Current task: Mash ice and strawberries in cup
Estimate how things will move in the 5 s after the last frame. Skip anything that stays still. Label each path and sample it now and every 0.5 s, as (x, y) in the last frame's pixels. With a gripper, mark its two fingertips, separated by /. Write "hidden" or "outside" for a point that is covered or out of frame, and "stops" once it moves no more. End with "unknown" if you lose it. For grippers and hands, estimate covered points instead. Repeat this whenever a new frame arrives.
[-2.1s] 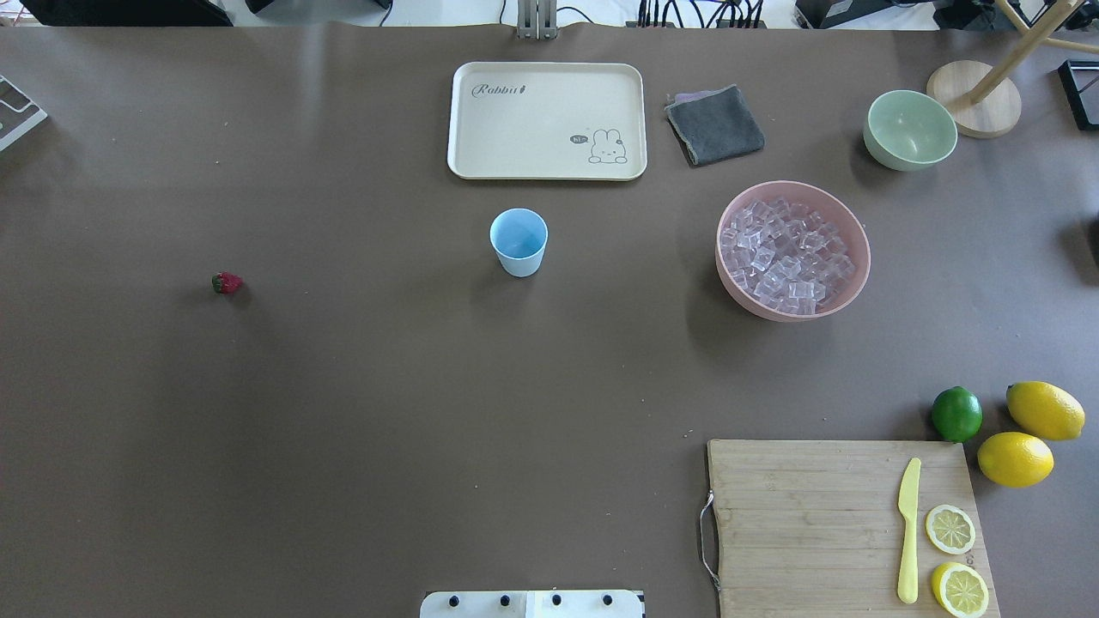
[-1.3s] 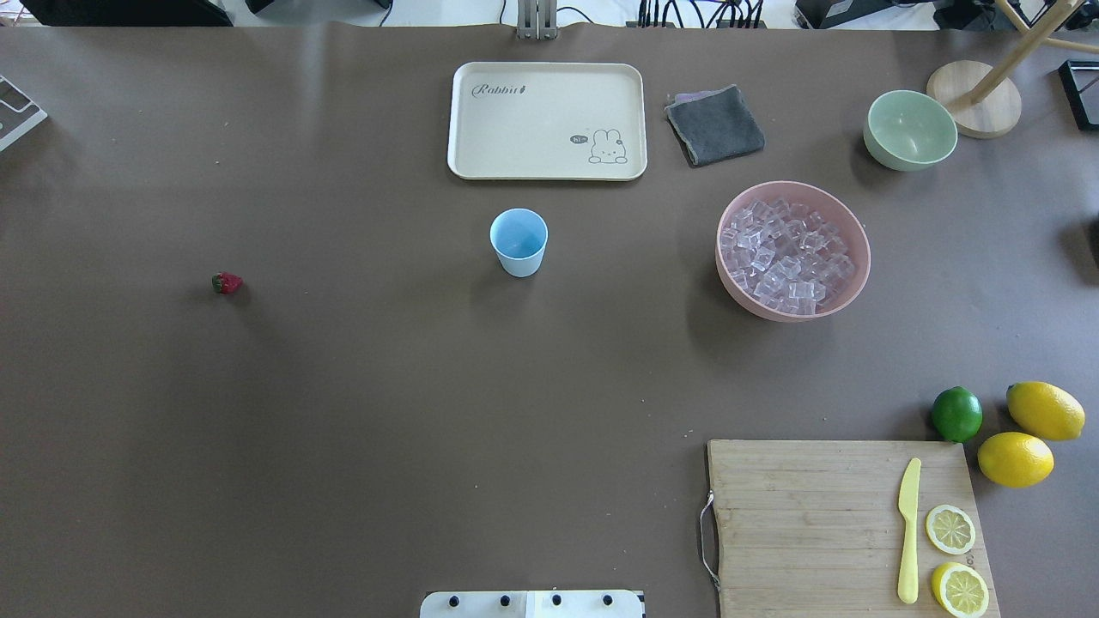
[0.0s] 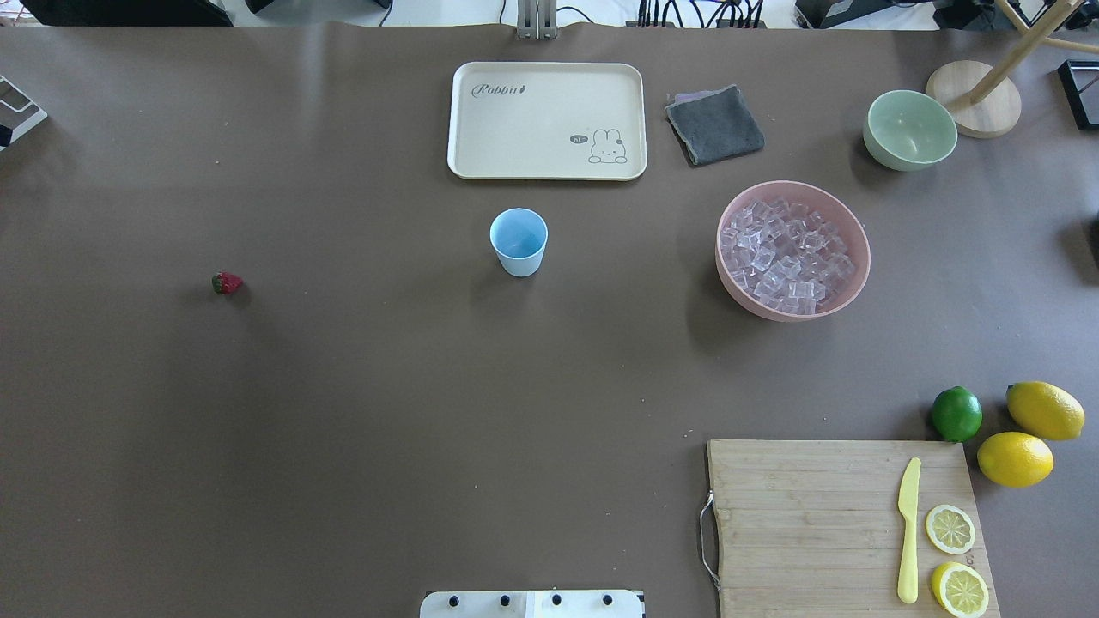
robot's right gripper: outside (926, 120)/(993, 117) (786, 178)/(849, 172) (748, 245)/(804, 224) (759, 261)/(809, 231) (753, 263)/(800, 233) (746, 259)/(792, 230) (746, 262)/(788, 235) (750, 262)/(785, 239) (755, 261)/(784, 242) (761, 258)/(778, 247)

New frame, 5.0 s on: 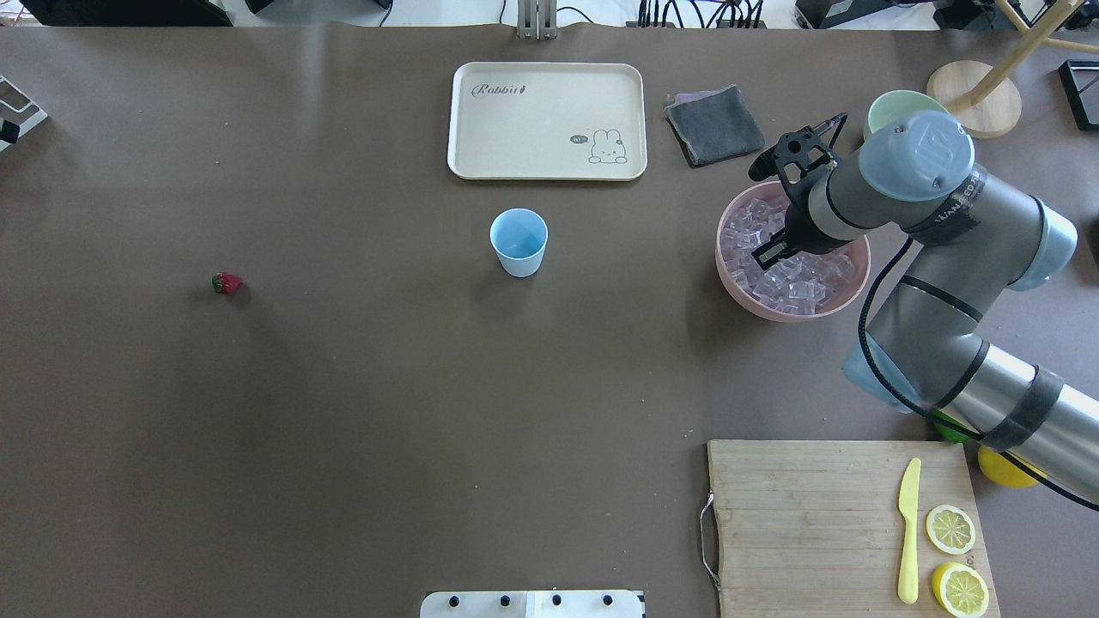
clear ice cube: (778, 266) (773, 245) (734, 203) (672, 216) (577, 234) (534, 227) (531, 225) (527, 232) (522, 240) (517, 249) (519, 251)
robot's left gripper: outside/(13, 134) outside/(14, 131) outside/(19, 127) outside/(36, 137) outside/(45, 142) stops
robot's right gripper: (761, 258)/(777, 247) (763, 238)/(778, 229) (713, 203)/(732, 196) (617, 225)/(637, 221) (545, 234)/(565, 231) (527, 223)/(546, 222) (523, 222)/(541, 221) (517, 227)/(535, 226) (515, 233)/(533, 232) (504, 238)/(533, 235) (486, 217)/(542, 213)

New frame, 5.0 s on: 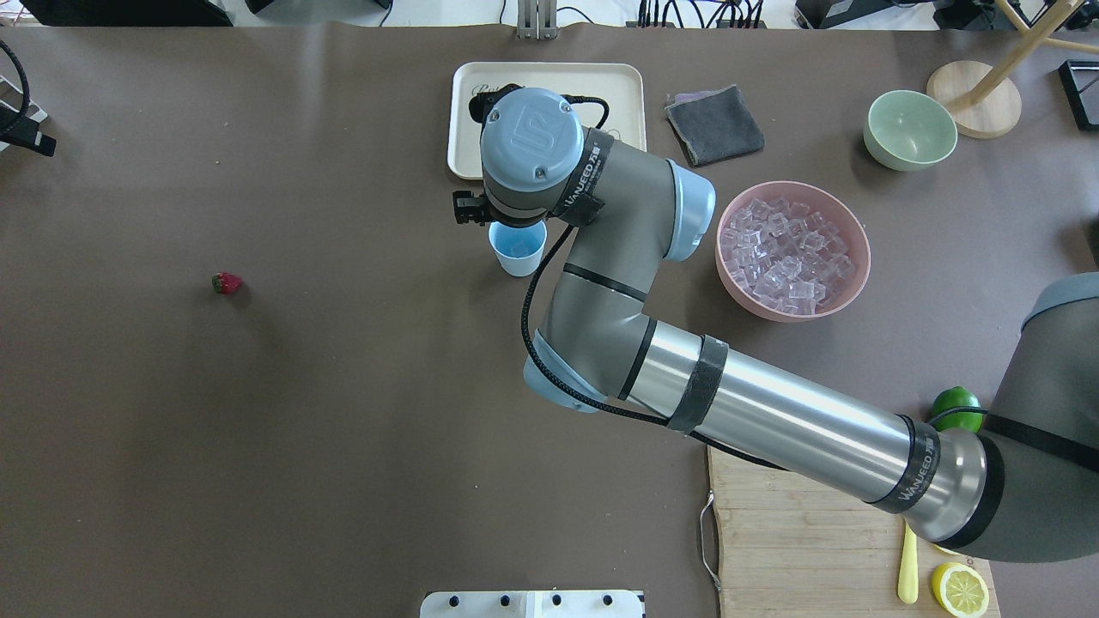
robot's left gripper: outside/(49, 147) outside/(51, 144) outside/(60, 148) (16, 144)/(77, 154) (18, 142)/(79, 152) stops
robot's right gripper: (486, 216)/(543, 211) (546, 176)/(601, 172) (676, 204)/(729, 197) (723, 239)/(775, 223) (754, 277)/(806, 264) (758, 291)/(810, 281) (773, 295)/(825, 285) (778, 296)/(829, 287) (776, 294)/(821, 286) stops

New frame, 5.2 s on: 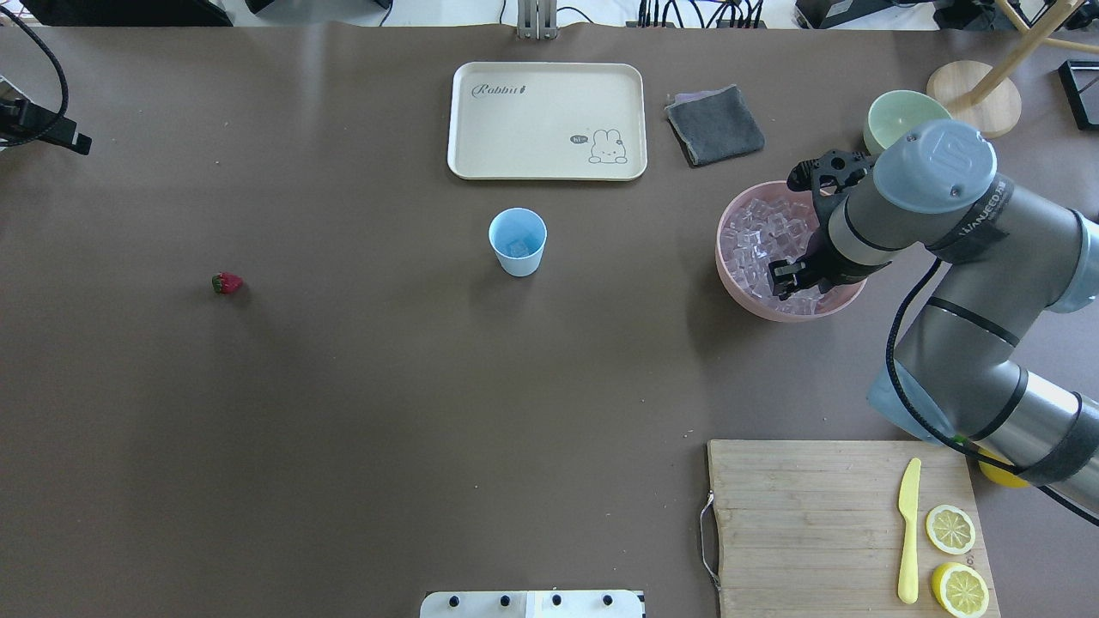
clear ice cube: (802, 294) (802, 294) (801, 293) (799, 288) (765, 257) (648, 226) (573, 219) (531, 229) (515, 239) stops
robot's right gripper: (782, 292)/(816, 286) (786, 291)/(812, 286) (788, 289)/(807, 286) (788, 287)/(805, 283) (756, 254)/(775, 251) (642, 226)/(662, 225) (544, 218)/(563, 218) (524, 226)/(542, 227) (511, 239)/(528, 239) (512, 233)/(530, 234) (518, 226)/(536, 227)

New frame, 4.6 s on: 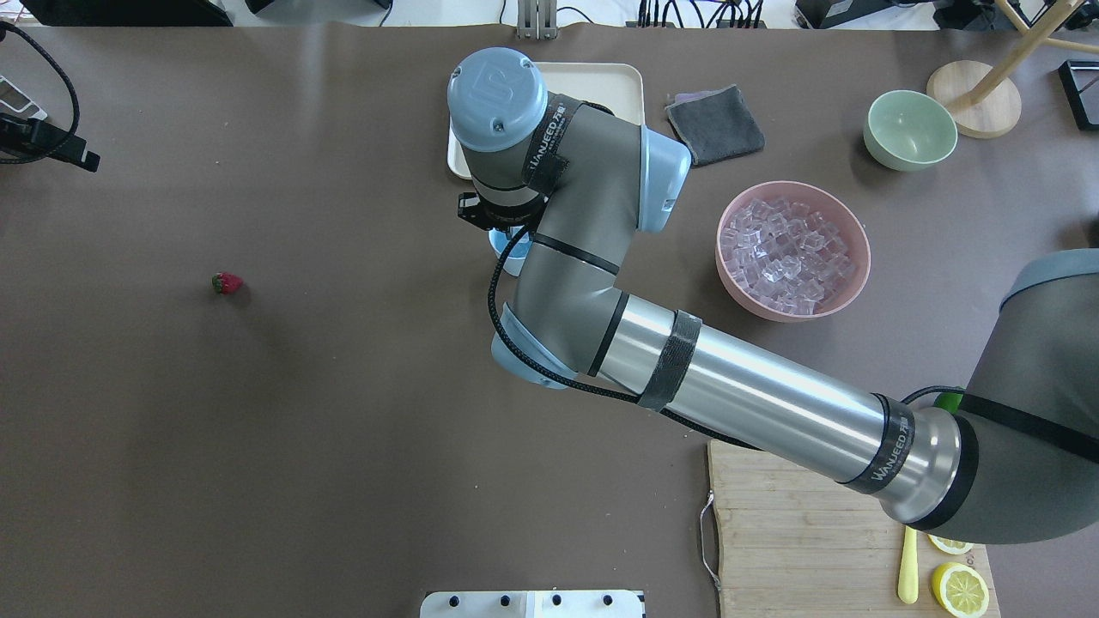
robot's left gripper: (33, 152)/(93, 163) (32, 153)/(91, 165) (34, 151)/(94, 163) (37, 149)/(97, 160) (44, 148)/(104, 159) (51, 143)/(110, 155) (59, 133)/(118, 145) (82, 133)/(141, 147) (92, 135)/(151, 150) stops
robot's right gripper: (513, 232)/(531, 232) (519, 226)/(537, 226) (513, 224)/(543, 226) (525, 192)/(568, 194) (658, 177)/(704, 180) (764, 186)/(818, 196) (791, 193)/(853, 214) (783, 215)/(847, 242) (772, 238)/(833, 266) (769, 265)/(826, 291) (779, 258)/(836, 280)

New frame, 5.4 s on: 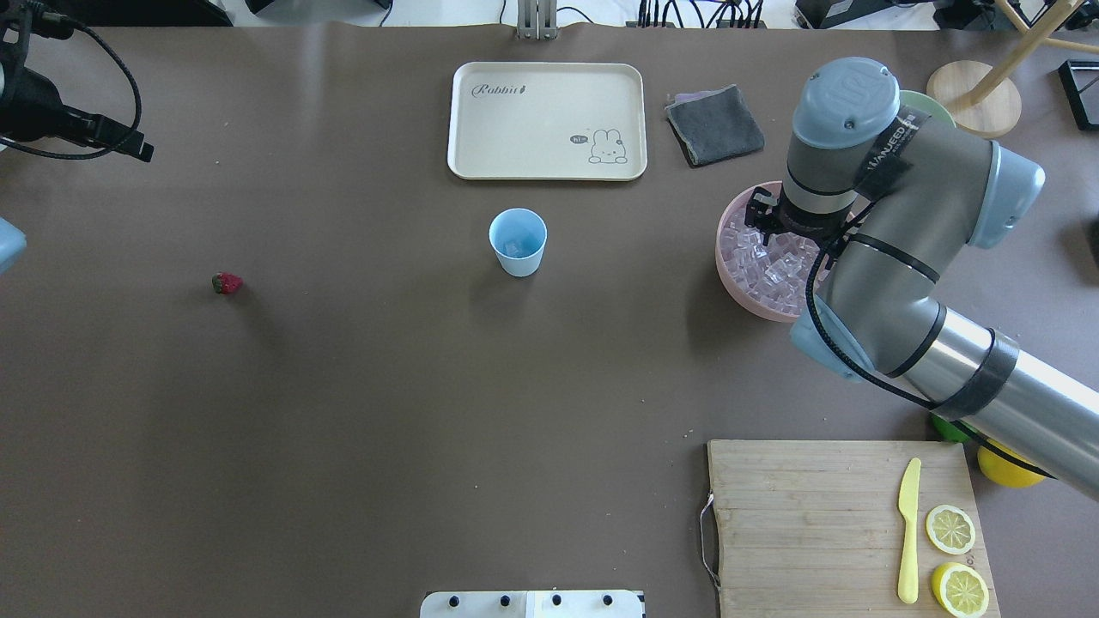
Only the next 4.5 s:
robot's right gripper: (771, 241)/(827, 263) (760, 242)/(816, 263) (754, 253)/(809, 273) (758, 259)/(807, 277) (757, 263)/(804, 280) (759, 268)/(798, 283) (761, 269)/(793, 280) (766, 269)/(792, 278) stops

